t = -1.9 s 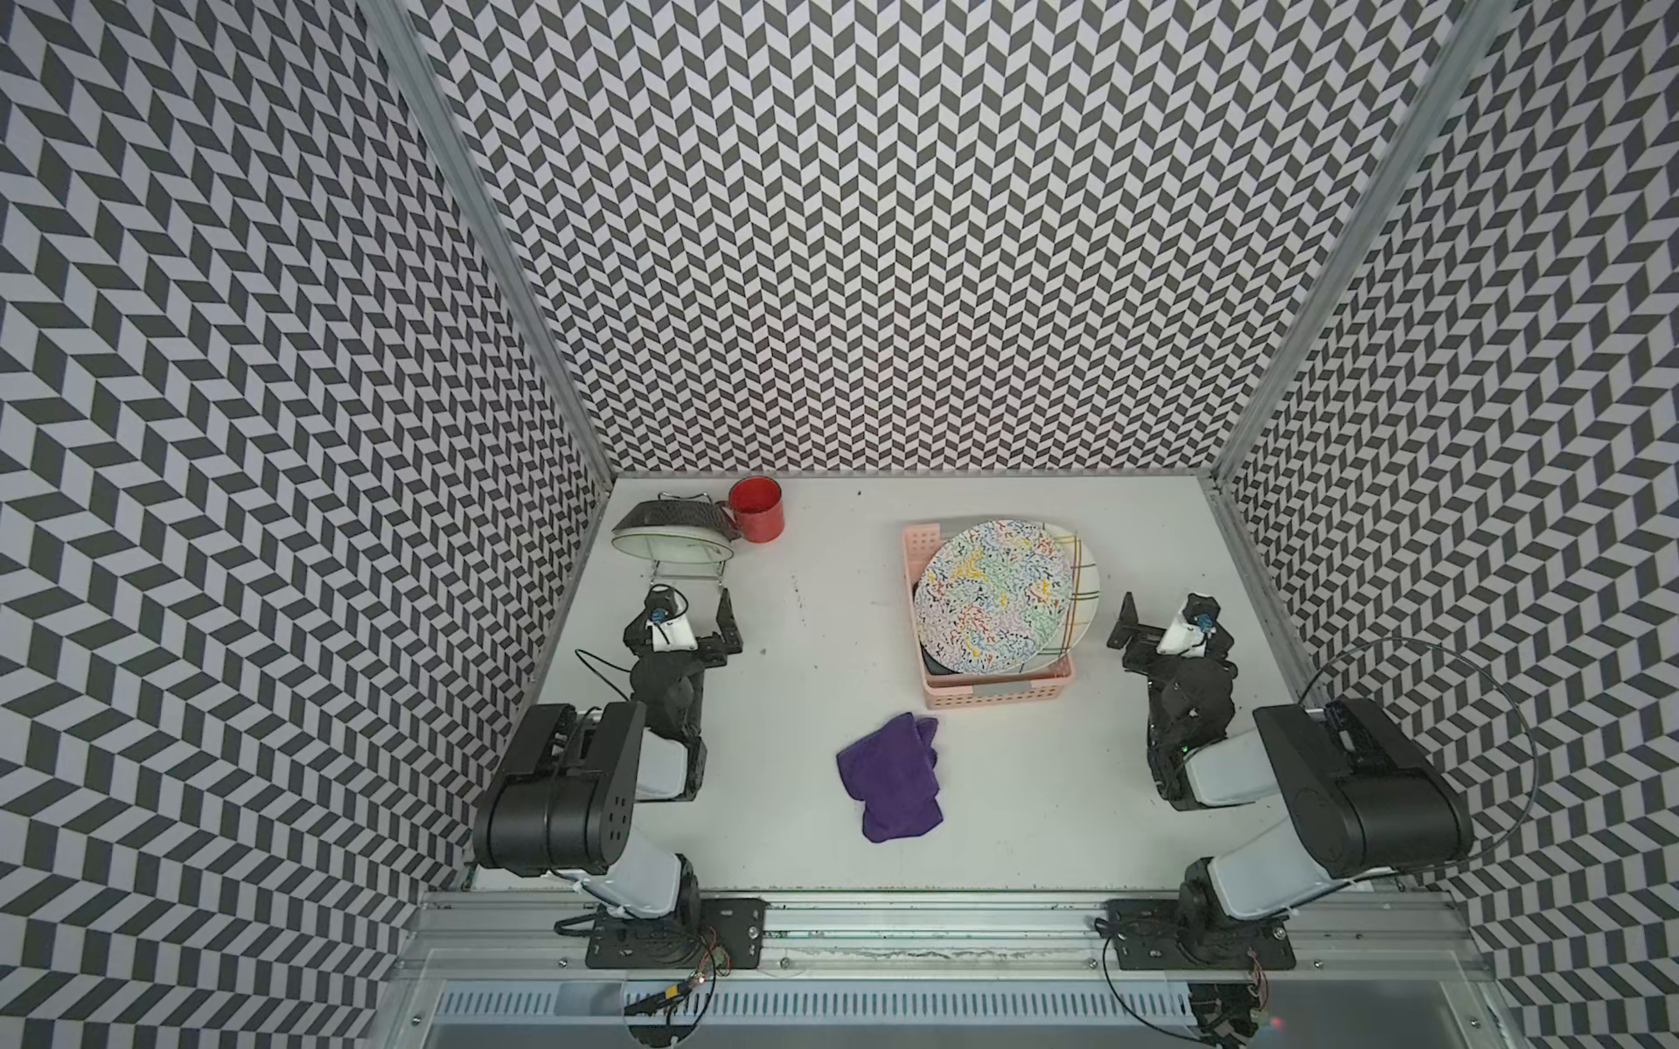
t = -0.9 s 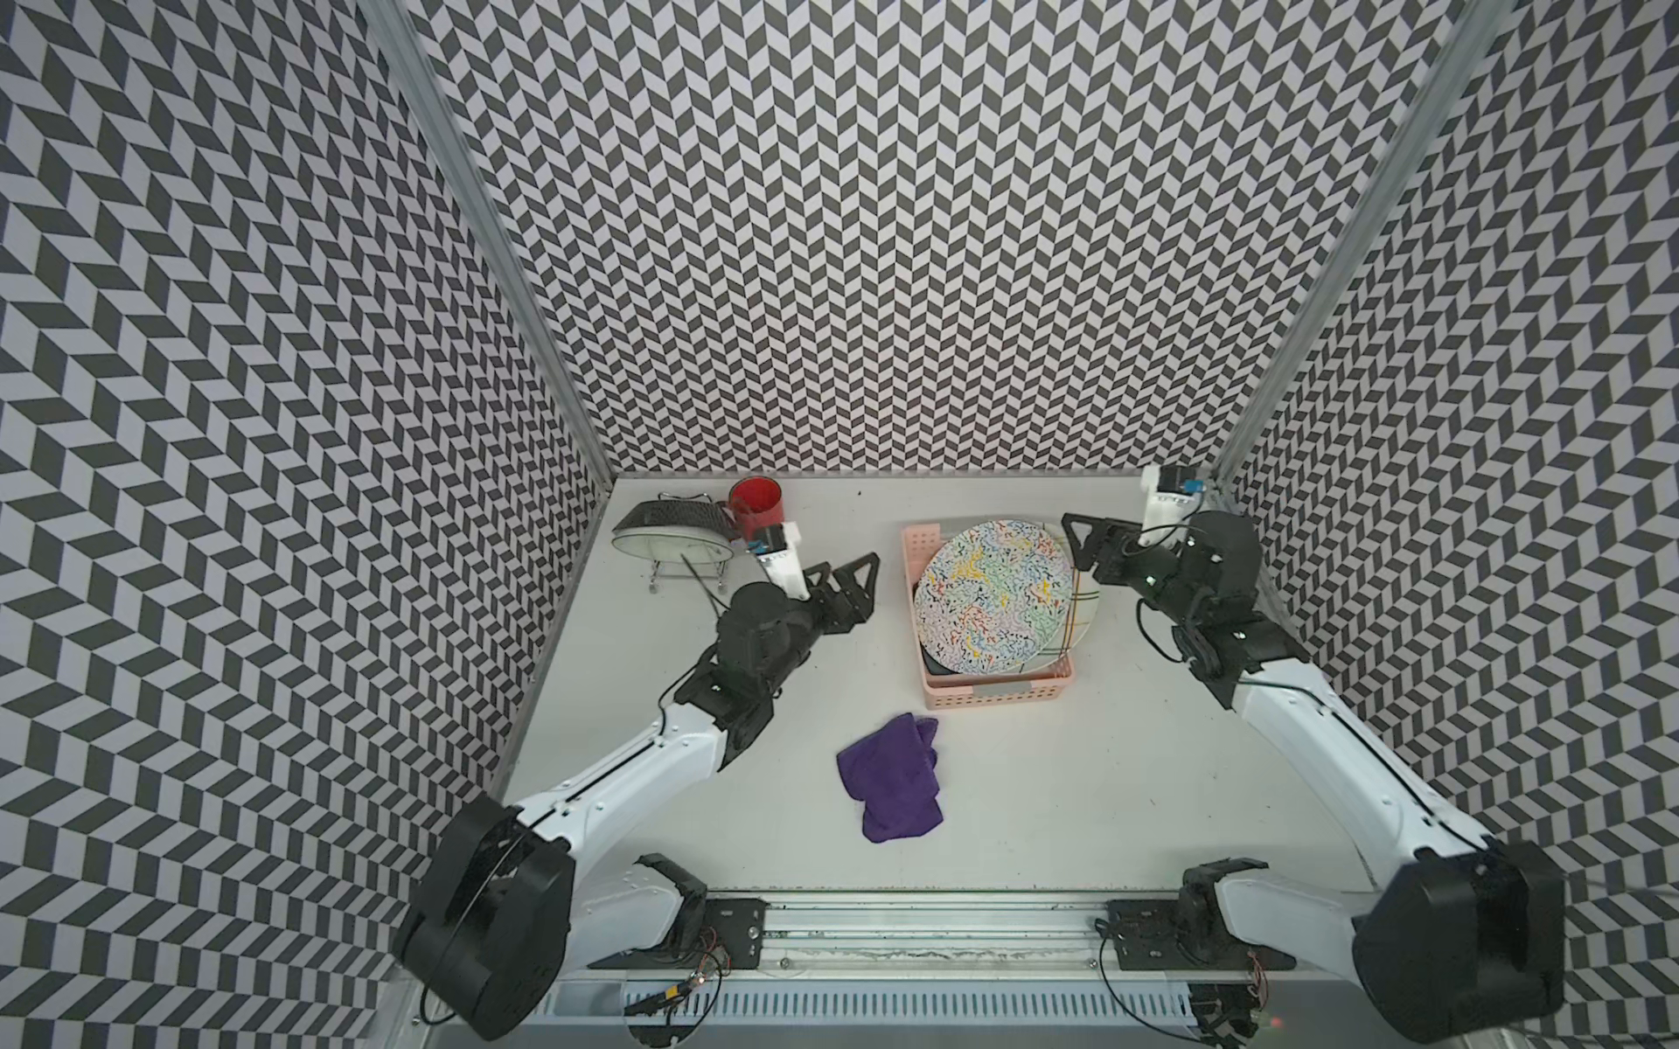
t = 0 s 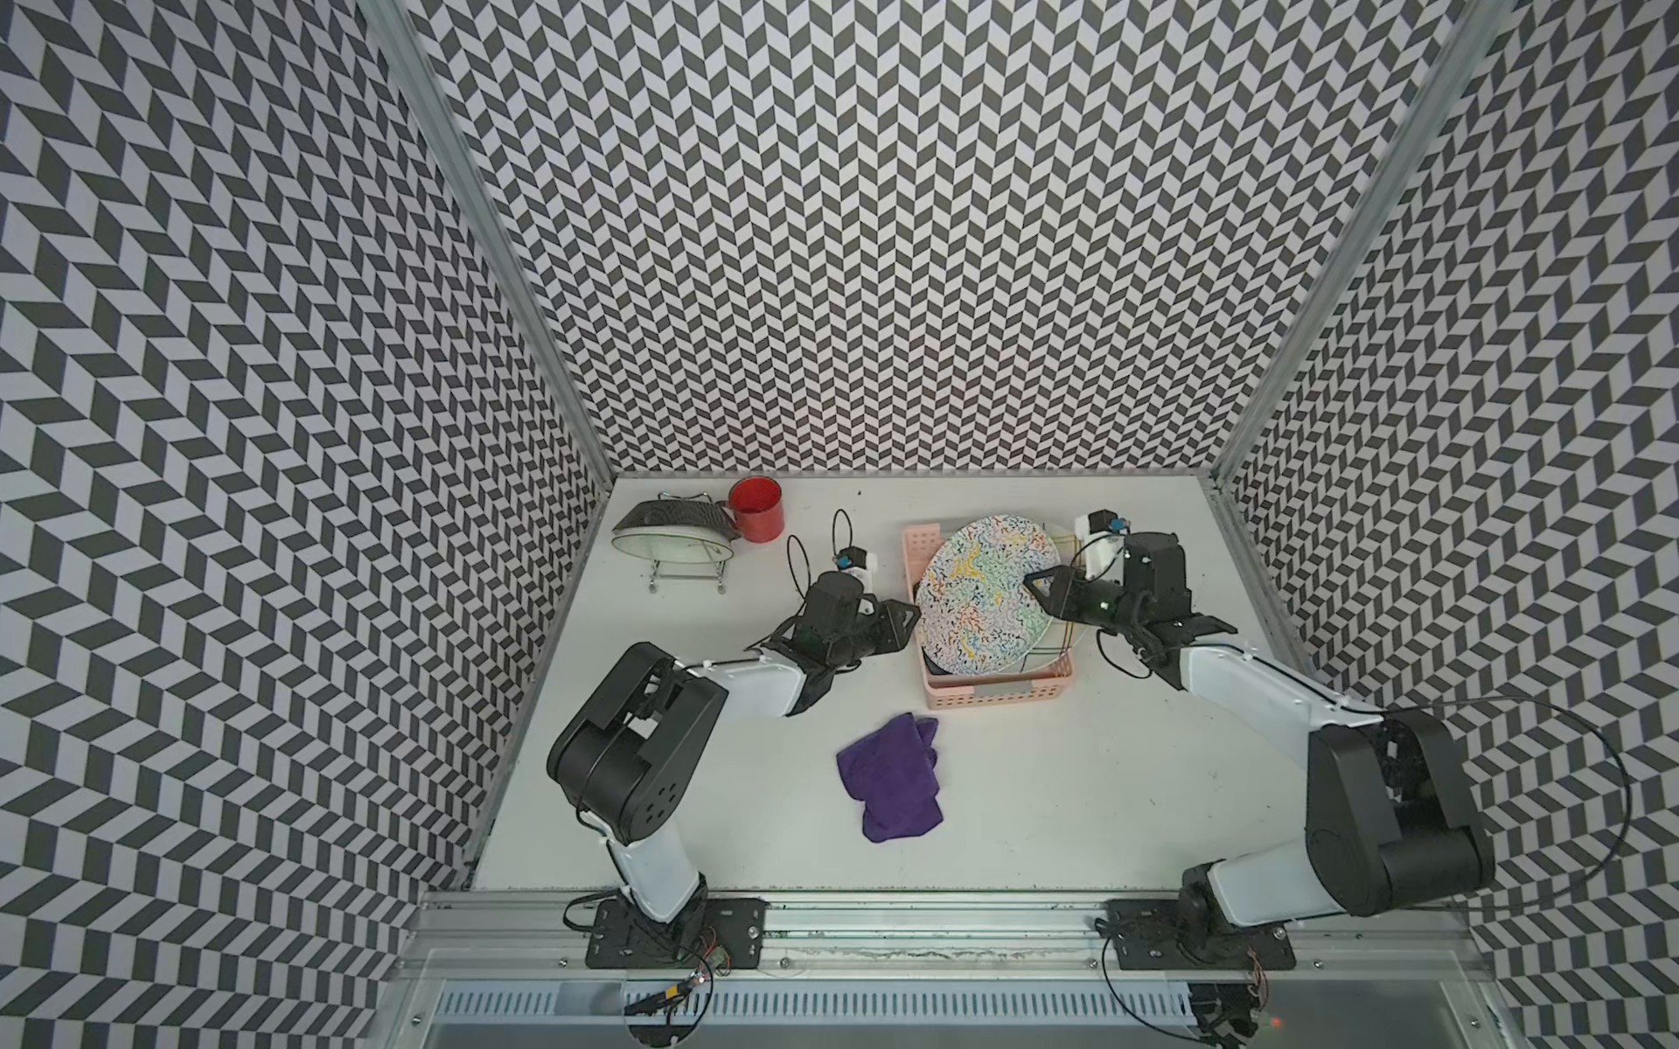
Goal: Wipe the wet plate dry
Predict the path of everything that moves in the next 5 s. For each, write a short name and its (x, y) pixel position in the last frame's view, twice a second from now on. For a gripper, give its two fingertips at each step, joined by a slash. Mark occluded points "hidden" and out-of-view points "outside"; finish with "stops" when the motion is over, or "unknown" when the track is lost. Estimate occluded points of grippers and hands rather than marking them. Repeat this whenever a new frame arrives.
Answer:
round multicoloured squiggle plate: (992, 595) (1021, 549) (1016, 590) (975, 675) (965, 669) (942, 695) (956, 668) (962, 660) (1019, 623) (1034, 589) (994, 580)
purple cloth: (892, 776) (892, 776) (905, 772) (885, 660) (950, 687) (949, 635) (922, 628) (959, 653) (911, 611) (880, 612) (916, 674)
robot's left gripper: (908, 614)/(920, 612) (877, 616)/(901, 615) (871, 764)/(904, 777) (864, 652)/(868, 653) (935, 681)/(939, 682) (879, 596)/(883, 597) (949, 686)/(952, 688) (961, 614)/(965, 616) (851, 591)/(854, 592) (877, 571)/(875, 571) (938, 627)/(935, 628)
robot's right gripper: (1024, 578)/(1038, 582) (1061, 547)/(1065, 547) (1072, 599)/(1075, 599) (1037, 674)/(1039, 674) (1025, 673)/(1026, 673) (1006, 689)/(1007, 689) (1023, 660)/(1025, 660) (1006, 681)/(1007, 681) (1098, 605)/(1096, 605) (1095, 636)/(1090, 634) (1076, 588)/(1072, 585)

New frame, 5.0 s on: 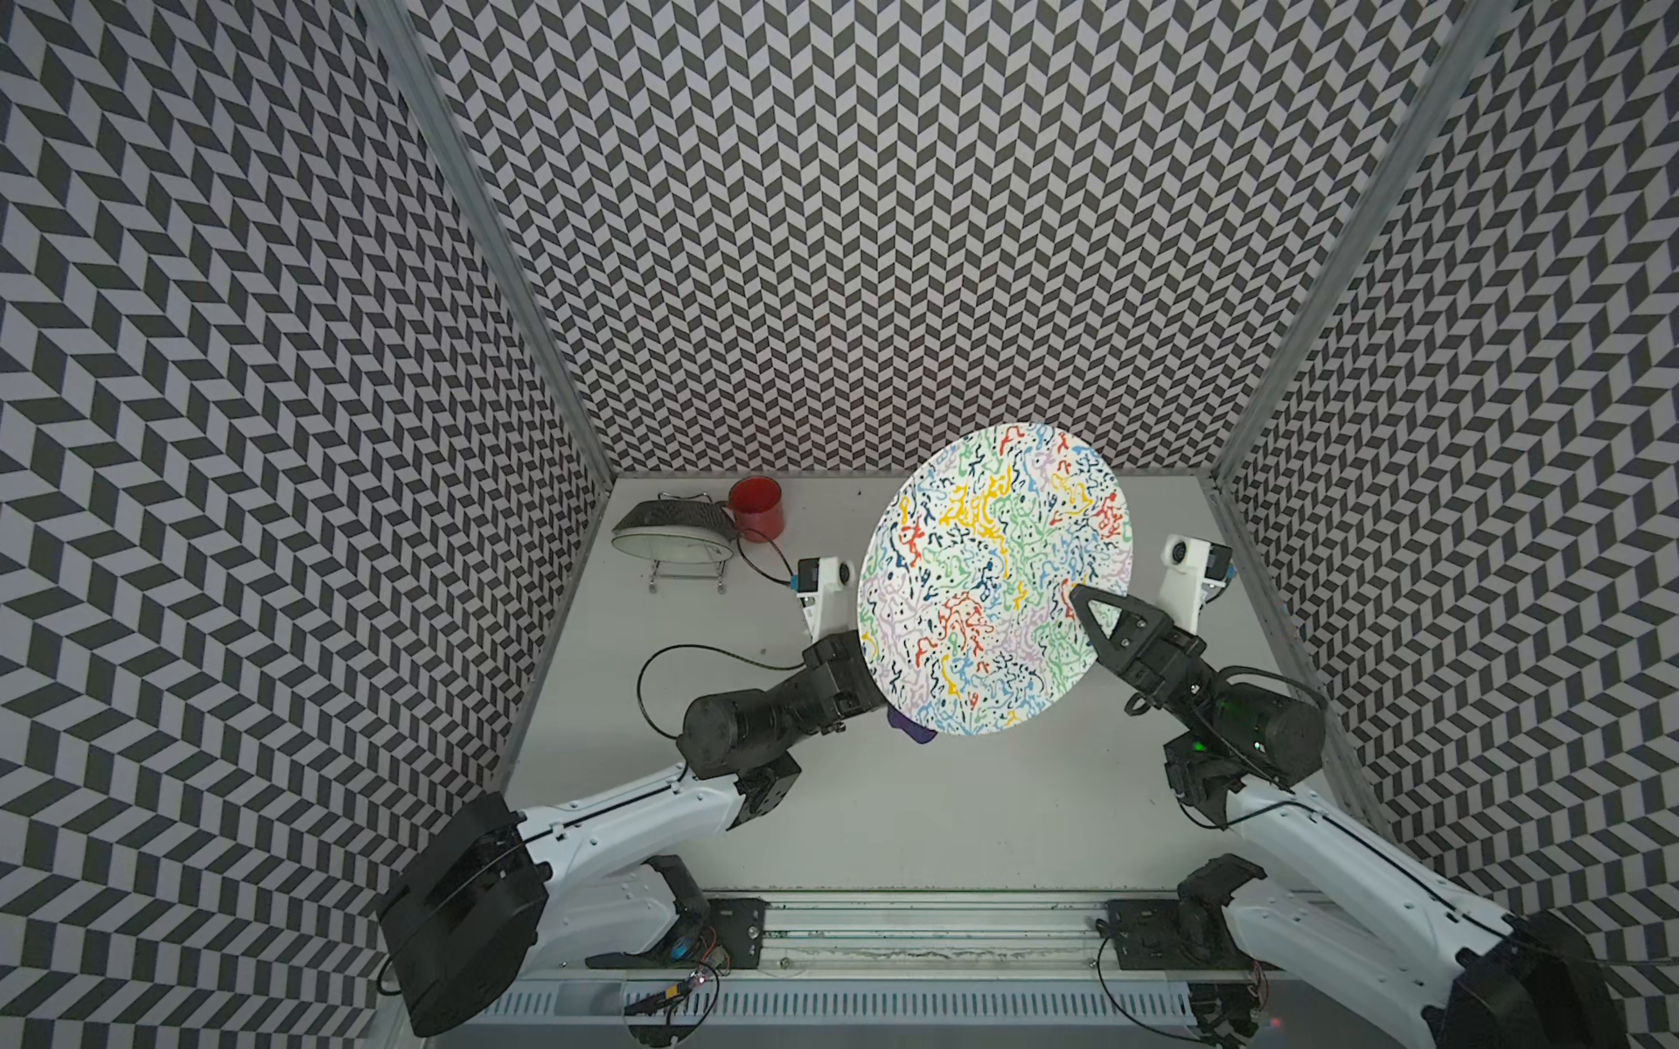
round multicoloured squiggle plate: (994, 580) (988, 587) (1004, 528) (980, 565) (954, 600) (974, 603) (979, 602) (966, 617) (968, 611) (976, 585) (984, 545)
purple cloth: (916, 674) (942, 615) (936, 660) (888, 591) (880, 559) (909, 576) (982, 630) (956, 607) (904, 579) (880, 579) (900, 603)
robot's left gripper: (938, 627)/(935, 628) (975, 616)/(971, 616) (915, 640)/(913, 641) (902, 593)/(906, 593) (968, 605)/(972, 606) (987, 579)/(992, 581) (939, 594)/(943, 596) (884, 537)/(887, 538) (839, 567)/(841, 567) (880, 571)/(878, 572) (906, 574)/(903, 575)
robot's right gripper: (1076, 588)/(1072, 585) (1057, 635)/(1052, 631) (1116, 536)/(1114, 536) (1042, 581)/(1044, 581) (1024, 602)/(1026, 603) (989, 651)/(991, 651) (1026, 629)/(1028, 628) (1010, 647)/(1013, 646) (1095, 566)/(1095, 566) (1050, 601)/(1046, 599) (1067, 561)/(1063, 559)

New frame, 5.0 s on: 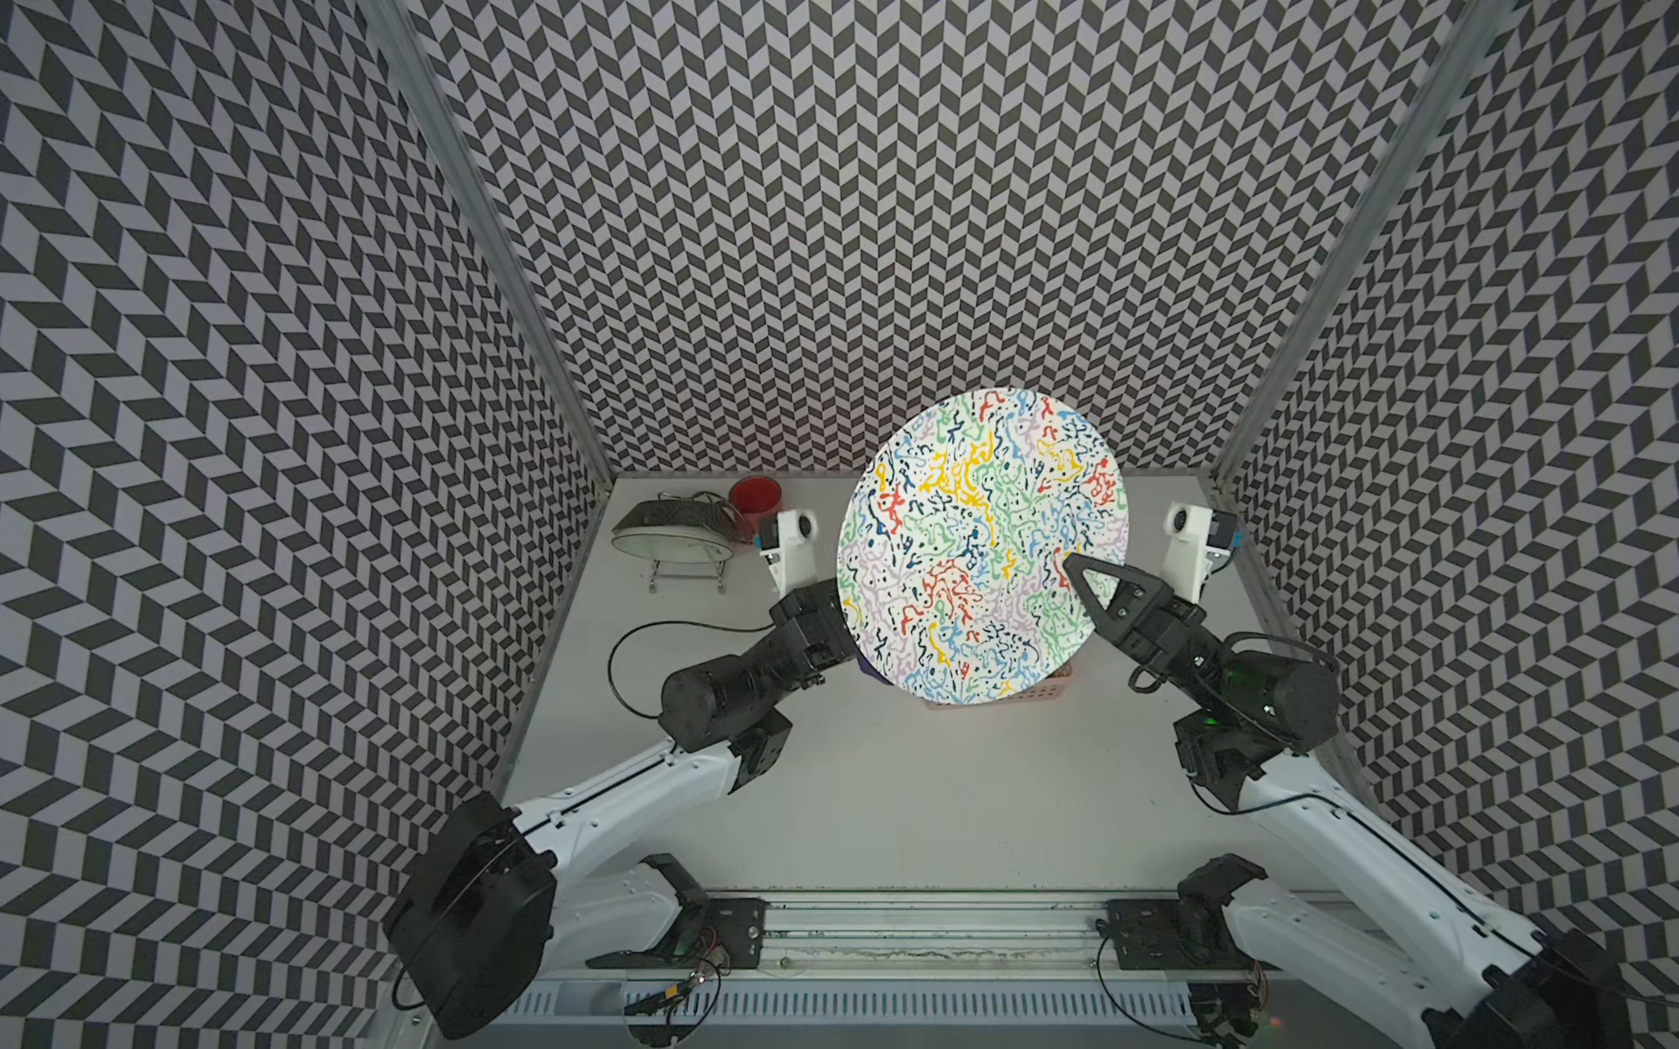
round multicoloured squiggle plate: (984, 545) (965, 535) (983, 512) (948, 604) (989, 586) (1003, 573) (968, 602) (998, 544) (908, 641) (841, 711) (800, 751)
purple cloth: (900, 603) (960, 666) (907, 607) (869, 539) (895, 580) (882, 591) hidden (879, 684) (807, 581) (803, 584) (820, 613)
robot's left gripper: (906, 574)/(903, 575) (979, 629)/(975, 629) (929, 574)/(932, 575) (917, 522)/(921, 523) (888, 575)/(892, 576) (1001, 641)/(1005, 644) (850, 602)/(849, 602) (904, 657)/(902, 657) (767, 557)/(769, 558) (804, 591)/(808, 592) (810, 607)/(813, 607)
robot's right gripper: (1067, 561)/(1063, 559) (1059, 544)/(1055, 541) (1053, 530)/(1053, 529) (987, 630)/(990, 629) (1048, 600)/(1050, 600) (1047, 582)/(1048, 583) (1051, 607)/(1048, 606) (1050, 571)/(1048, 570) (985, 627)/(987, 628) (871, 705)/(874, 706) (853, 743)/(880, 748)

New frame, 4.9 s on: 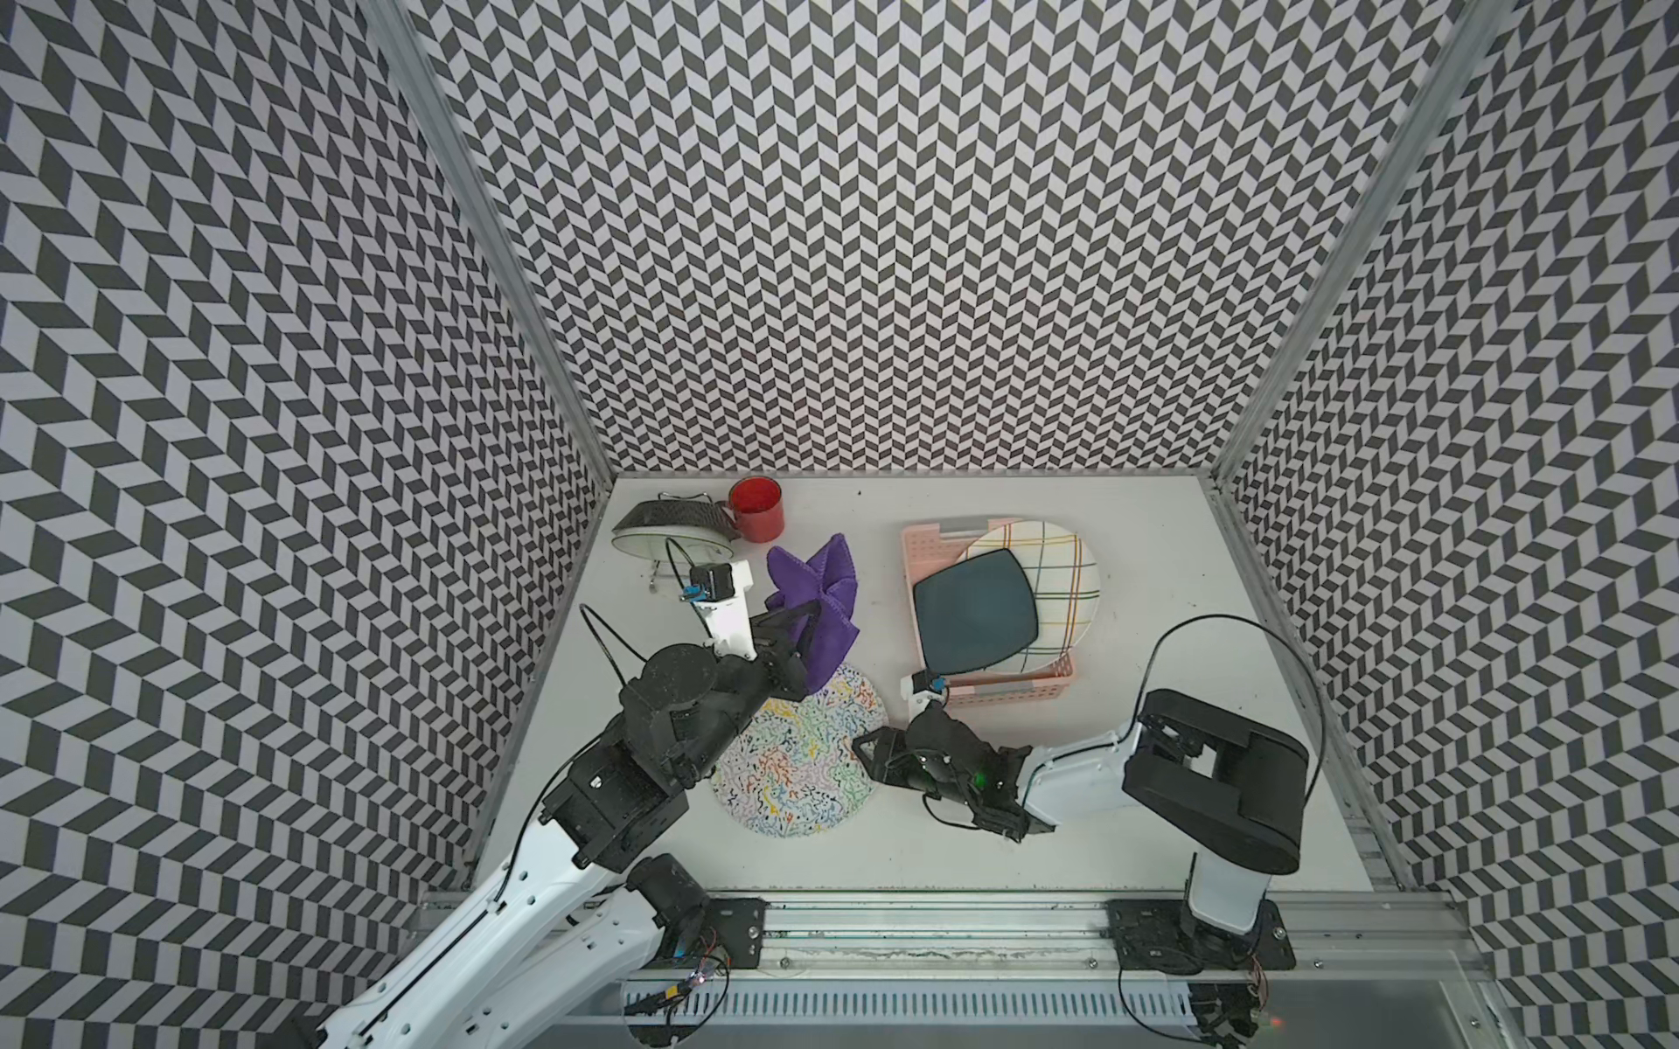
purple cloth: (816, 611) (839, 623) (873, 641) (890, 659) (888, 651) (884, 617) (939, 626) (984, 629) (958, 610) (972, 634) (962, 644)
square dark teal plate: (976, 611) (976, 611) (976, 611) (975, 611) (972, 613) (980, 611) (979, 606) (955, 639) (948, 658) (977, 630) (997, 605)
robot's left gripper: (808, 604)/(812, 604) (836, 610)/(840, 610) (868, 631)/(872, 631) (892, 645)/(896, 645) (897, 646)/(901, 646) (870, 589)/(874, 589) (939, 633)/(943, 634) (971, 625)/(975, 627) (987, 619)/(992, 622) (935, 610)/(938, 612) (895, 599)/(898, 600)
robot's right gripper: (855, 742)/(874, 747) (954, 657)/(975, 661) (1037, 559)/(1064, 567) (997, 591)/(1024, 597) (996, 599)/(1002, 601) (1017, 587)/(1023, 590) (1014, 610)/(1018, 613) (1009, 623)/(1013, 626) (981, 658)/(985, 659) (978, 662)/(982, 663) (1042, 594)/(1043, 598)

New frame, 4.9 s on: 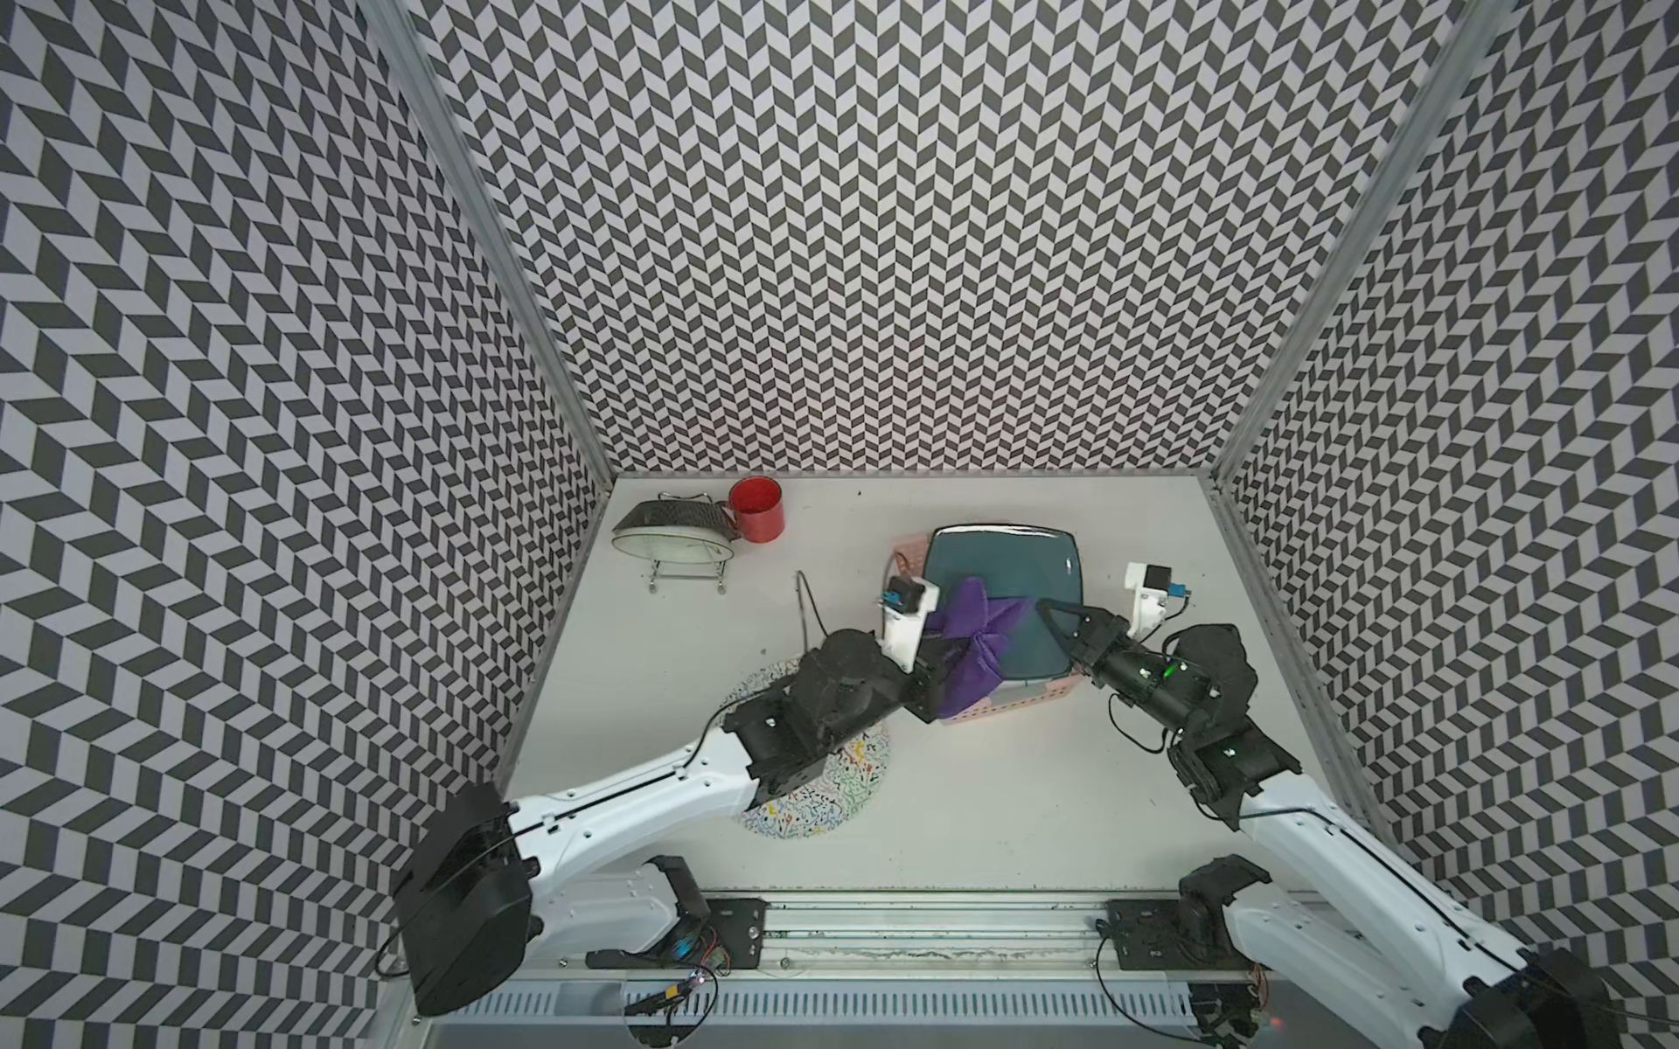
purple cloth: (968, 643) (936, 651) (904, 659) (895, 593) (916, 690) (908, 645) (955, 614) (957, 660) (882, 625) hidden hidden
square dark teal plate: (1002, 603) (978, 610) (954, 617) (925, 639) (981, 540) (947, 585) (916, 708) (948, 651) (991, 619) (974, 630) (943, 651)
robot's left gripper: (955, 634)/(959, 636) (853, 569)/(852, 570) (896, 631)/(893, 631) (882, 598)/(879, 599) (918, 664)/(916, 665) (890, 622)/(894, 623) (940, 595)/(944, 597) (948, 669)/(951, 672) (841, 602)/(841, 603) (877, 610)/(874, 611) (903, 621)/(899, 622)
robot's right gripper: (1037, 602)/(1039, 606) (1010, 630)/(1005, 630) (996, 615)/(990, 613) (987, 610)/(980, 607) (1030, 546)/(1026, 544) (991, 584)/(994, 584) (953, 676)/(956, 673) (979, 645)/(982, 645) (1069, 605)/(1064, 604) (1004, 626)/(998, 624) (982, 644)/(975, 640)

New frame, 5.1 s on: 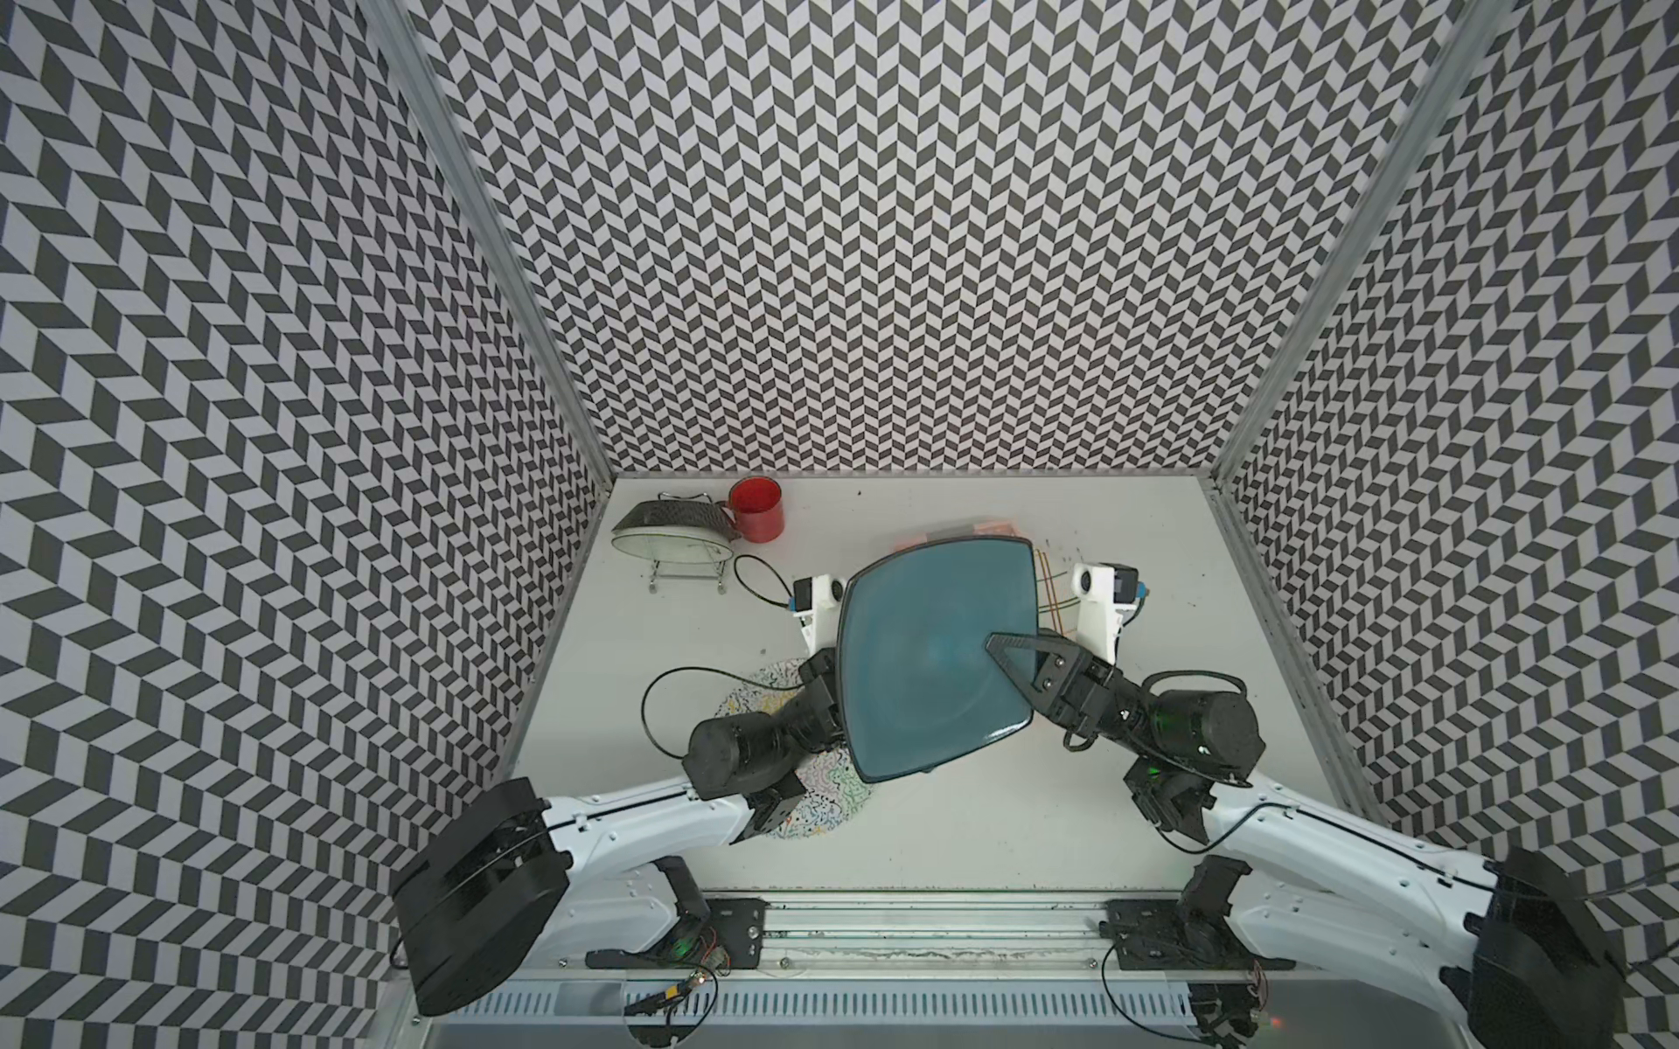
purple cloth: hidden (837, 635) (831, 633) (828, 637) (834, 645) (853, 658) (871, 671) (888, 681) (880, 650) (895, 642) (934, 666)
square dark teal plate: (937, 656) (980, 592) (874, 716) (815, 747) (793, 745) stops
round white plaid plate: (1002, 619) (1002, 619) (1002, 619) (1002, 619) (1002, 619) (1001, 619) (1000, 619) (998, 616) (1003, 601) (991, 603) (963, 621)
robot's left gripper: (932, 639)/(929, 640) (863, 640)/(862, 642) (829, 607)/(833, 608) (827, 617)/(831, 618) (827, 618)/(832, 619) (840, 611)/(844, 611) (870, 643)/(874, 644) (907, 667)/(910, 667) (901, 646)/(905, 646) (865, 588)/(869, 588) (979, 667)/(983, 669)
robot's right gripper: (990, 633)/(983, 628) (1055, 557)/(1056, 559) (897, 717)/(903, 717) (830, 727)/(838, 728) (827, 739)/(856, 739) (989, 596)/(1017, 603) (1056, 592)/(1080, 603) (1048, 583)/(1062, 588) (1041, 602)/(1044, 604) (1006, 631)/(1008, 631) (1013, 632)/(1014, 633)

